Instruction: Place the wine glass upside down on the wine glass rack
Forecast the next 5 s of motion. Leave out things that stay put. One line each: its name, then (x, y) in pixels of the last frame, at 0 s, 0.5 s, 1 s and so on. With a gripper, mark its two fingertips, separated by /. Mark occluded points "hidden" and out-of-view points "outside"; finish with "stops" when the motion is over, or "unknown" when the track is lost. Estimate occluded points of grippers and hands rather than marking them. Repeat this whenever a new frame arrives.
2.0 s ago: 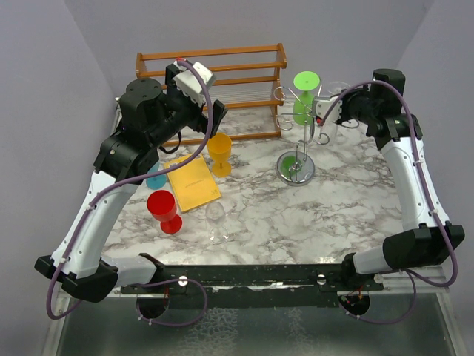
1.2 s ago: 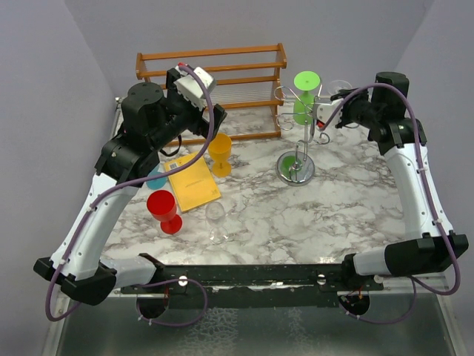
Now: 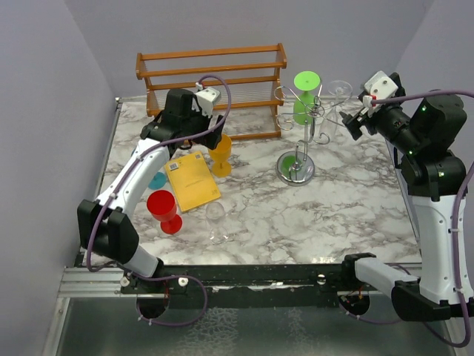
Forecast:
orange plastic wine glass: (220, 154) (220, 154) (221, 149) (225, 118) (233, 83) (256, 79) (264, 82) (266, 84) (275, 83) (314, 69) (371, 68)
robot's left gripper: (199, 127)/(220, 139) (208, 143)/(215, 148) (216, 143)/(216, 144) (199, 97)/(200, 97) (213, 71)/(214, 72) (234, 68)/(235, 68) (244, 70)/(245, 70) (247, 71)/(248, 71) (238, 78)/(249, 85) (210, 79)/(232, 96) (200, 95)/(227, 116)
robot's right gripper: (341, 111)/(368, 85) (339, 116)/(366, 91) (341, 116)/(368, 93) (349, 102)/(378, 85) (320, 101)/(338, 88) (299, 91)/(308, 84) (298, 81)/(301, 79) (297, 81)/(298, 81) (307, 74)/(308, 74) (352, 49)/(354, 48) (449, 67)/(452, 67)

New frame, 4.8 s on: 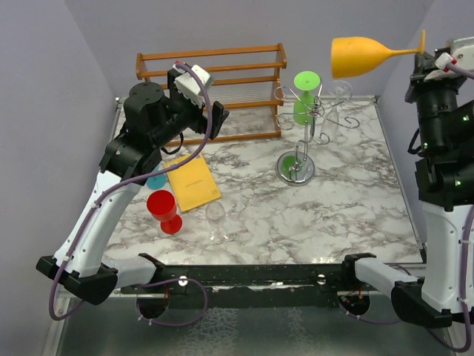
orange plastic wine glass: (370, 56) (373, 87) (376, 118) (362, 124) (345, 128) (336, 132) (338, 136) (341, 140) (343, 142) (344, 144) (347, 144)
robot's left gripper: (201, 91)/(228, 111) (199, 96)/(226, 118) (199, 97)/(226, 120) (201, 98)/(227, 121) (202, 99)/(227, 121) (201, 98)/(227, 121) (202, 98)/(227, 121) stops
robot's right gripper: (420, 51)/(423, 51) (447, 94)/(450, 93) (406, 102)/(407, 101) (376, 98)/(377, 96) (354, 103)/(355, 101) (344, 106)/(345, 105) (345, 111)/(345, 109) (353, 114)/(353, 113) (354, 116)/(355, 115) (353, 119)/(354, 117) (357, 119)/(358, 117)

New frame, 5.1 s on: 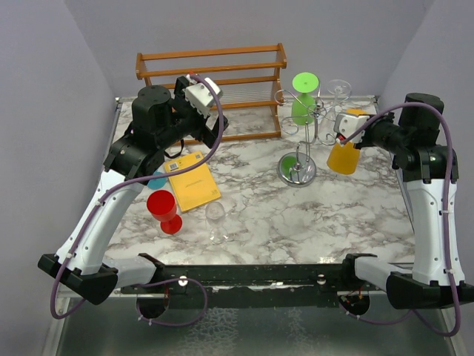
robot's left gripper: (205, 100)/(229, 124) (205, 101)/(229, 125) (206, 101)/(229, 125) (206, 101)/(229, 125) (206, 101)/(229, 125) (206, 101)/(229, 125) (206, 103)/(229, 128) (206, 136)/(221, 164) (196, 167)/(205, 196) (210, 185)/(214, 209) (216, 191)/(218, 210)
robot's right gripper: (358, 119)/(359, 118) (361, 119)/(362, 118) (357, 117)/(358, 115) (351, 117)/(352, 114) (347, 119)/(348, 115) (340, 121)/(342, 114) (330, 122)/(336, 101) (321, 133)/(336, 102) (322, 138)/(337, 107) (323, 140)/(339, 108) (322, 143)/(338, 111)

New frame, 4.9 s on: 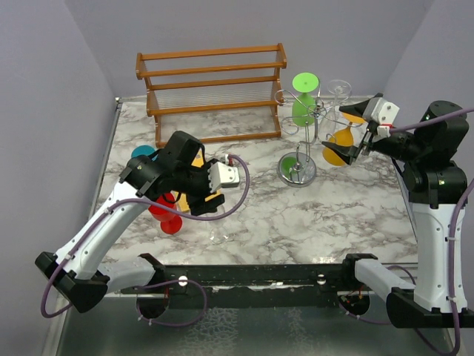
clear champagne flute: (216, 220) (216, 220) (219, 218) (222, 216) (235, 194) (251, 165) (266, 126) (270, 104) (273, 90) (276, 89) (282, 91)
robot's left gripper: (215, 190)/(217, 211) (219, 195)/(220, 208) (220, 205)/(220, 208) (221, 204)/(221, 206) (234, 182)/(234, 184) (232, 152)/(233, 154) (237, 111)/(238, 112) (239, 83)/(240, 84) (242, 77)/(243, 78) (244, 75)/(245, 76) (238, 77)/(247, 86)
robot's right gripper: (323, 140)/(339, 108) (322, 144)/(337, 113) (321, 146)/(336, 115) (323, 142)/(340, 112) (333, 126)/(361, 100) (335, 124)/(363, 99) (329, 104)/(349, 91) (326, 94)/(338, 88) (317, 91)/(325, 87) (314, 91)/(316, 90) (321, 85)/(322, 85)

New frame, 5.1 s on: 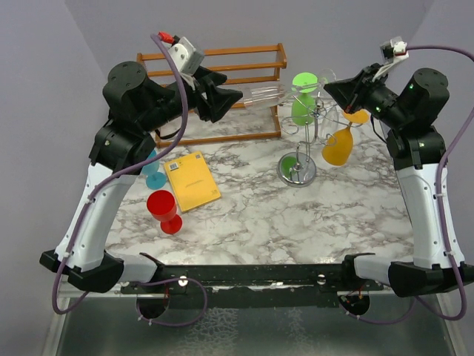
clear champagne flute: (284, 92) (292, 127) (306, 176) (322, 178) (324, 173) (322, 168) (320, 164) (320, 160) (319, 156) (317, 154) (317, 159)
robot's left gripper: (227, 76)/(241, 91) (195, 74)/(224, 97) (198, 80)/(226, 102) (200, 81)/(227, 103) (201, 81)/(229, 103) stops
robot's right gripper: (326, 85)/(327, 84) (324, 111)/(325, 109) (331, 140)/(331, 138) (348, 145)/(348, 143) (349, 137)/(350, 135) (345, 132)/(346, 129) (339, 129)/(340, 126) (335, 127)/(336, 124) (333, 124)/(333, 122) (328, 119)/(328, 117) (326, 122)/(327, 120)

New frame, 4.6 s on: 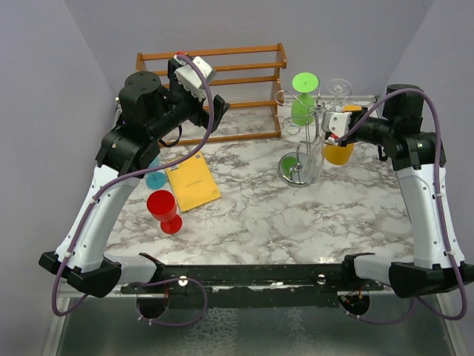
clear champagne flute: (317, 154) (317, 160) (318, 165) (324, 169) (323, 169) (322, 165) (325, 164) (326, 163) (324, 160) (321, 157) (321, 155)
robot's left gripper: (203, 81)/(230, 104) (203, 82)/(230, 105) (205, 86)/(231, 109) (206, 86)/(231, 110) (207, 87)/(232, 111) (208, 87)/(233, 111) (208, 87)/(233, 111) (209, 89)/(233, 113) (206, 95)/(229, 121) (181, 104)/(208, 127) (150, 121)/(179, 138)
robot's right gripper: (328, 119)/(328, 117) (326, 122)/(327, 120) (329, 129)/(330, 127) (336, 133)/(336, 131) (336, 135)/(337, 132) (337, 135)/(338, 131) (341, 135)/(343, 129) (343, 138)/(345, 129) (345, 148)/(351, 128) (340, 152)/(357, 119) (326, 138)/(347, 104)

